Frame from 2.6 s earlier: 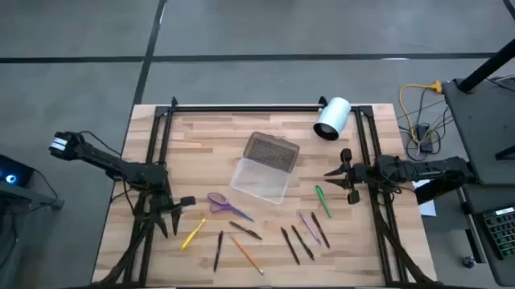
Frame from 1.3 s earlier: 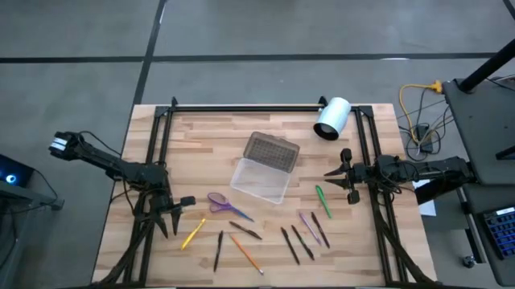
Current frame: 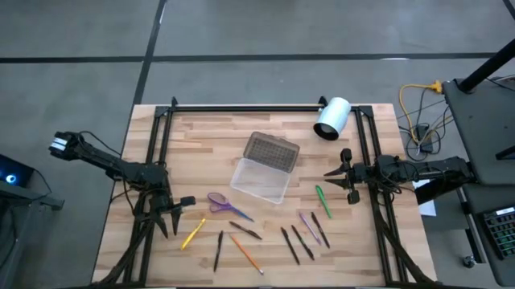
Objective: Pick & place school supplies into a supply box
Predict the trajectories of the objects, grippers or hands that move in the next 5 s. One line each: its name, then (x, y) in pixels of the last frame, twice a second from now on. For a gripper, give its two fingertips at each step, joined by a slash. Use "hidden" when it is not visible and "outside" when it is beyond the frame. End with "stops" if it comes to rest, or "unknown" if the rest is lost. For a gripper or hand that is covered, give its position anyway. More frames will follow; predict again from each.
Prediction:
robot's right gripper: (324, 180)/(324, 176) (324, 179)/(324, 176) (328, 174)/(327, 171) (334, 169)/(334, 165) (346, 161)/(345, 157) (351, 151)/(350, 147) (319, 137)/(319, 134) (307, 160)/(308, 157) (321, 169)/(323, 167) (325, 184)/(327, 182) (334, 194)/(337, 192)

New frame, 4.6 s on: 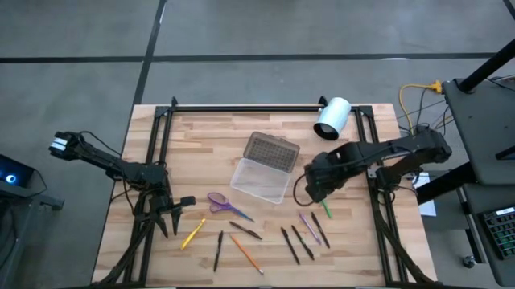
robot's right gripper: (326, 188)/(329, 186) (335, 193)/(338, 191) (332, 194)/(335, 192) (327, 191)/(329, 188) (328, 192)/(331, 190) (332, 196)/(334, 194) (323, 200)/(327, 195) (323, 201)/(327, 197) (323, 207)/(327, 203) (322, 205)/(323, 204) (320, 199)/(320, 199)

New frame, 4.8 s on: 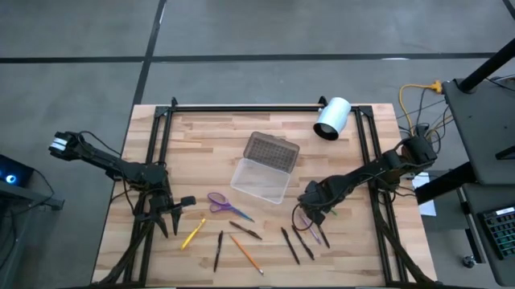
green pen: (324, 201) hidden (296, 181) (281, 175) (266, 180) (264, 183) (262, 193) stops
robot's right gripper: (323, 203)/(323, 203) (314, 189)/(314, 189) (292, 183)/(292, 183) (281, 174)/(281, 174) (262, 183)/(262, 182) (264, 182)/(264, 181) (264, 183)/(264, 180) (267, 185)/(268, 181) (267, 203)/(268, 200) (272, 219)/(273, 216) (277, 226)/(281, 224)

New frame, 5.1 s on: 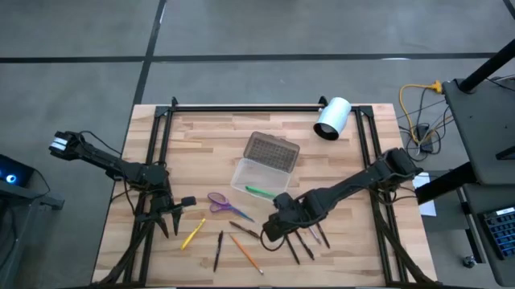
black pen: (291, 246) (291, 246) (291, 246) (291, 246) (291, 246) (291, 246) (291, 244) (292, 243) hidden hidden (265, 195)
robot's right gripper: (279, 227)/(282, 225) (283, 234)/(287, 232) (289, 243)/(292, 241) (287, 243)/(291, 241) (286, 243)/(289, 241) (286, 243)/(289, 241) (288, 240)/(290, 238) (289, 240)/(290, 239) (280, 234)/(280, 233) (266, 215)/(266, 215) (258, 193)/(258, 192)

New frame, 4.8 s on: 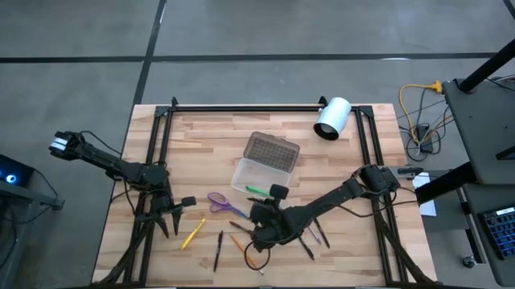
black pen: (266, 202) (263, 184) (263, 178) (257, 182) stops
robot's right gripper: (260, 201)/(260, 201) (258, 182)/(258, 182) (258, 175)/(258, 174) (256, 177)/(260, 173) (258, 196)/(260, 192) (273, 228)/(275, 225) (281, 238)/(284, 235) (290, 238)/(293, 236) (294, 236)/(296, 233) (297, 233)/(300, 231) (291, 238)/(294, 235)

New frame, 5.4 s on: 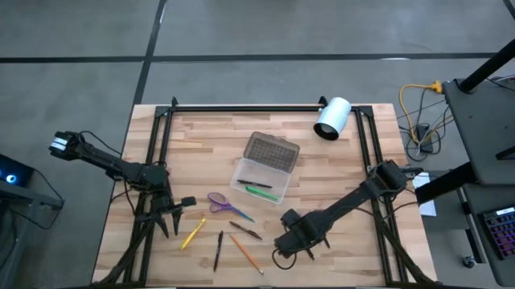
black pen: (303, 242) (303, 242) (304, 242) (304, 241) (302, 241) (301, 240) hidden hidden hidden hidden (265, 177)
robot's right gripper: (295, 237)/(298, 235) (298, 240)/(300, 238) (301, 239)/(303, 237) (302, 239)/(304, 237) (303, 238)/(303, 237) (293, 239)/(293, 238) (278, 228)/(278, 227) (267, 211)/(267, 211) (262, 187)/(262, 186) (262, 176)/(262, 176) (261, 176)/(261, 176)

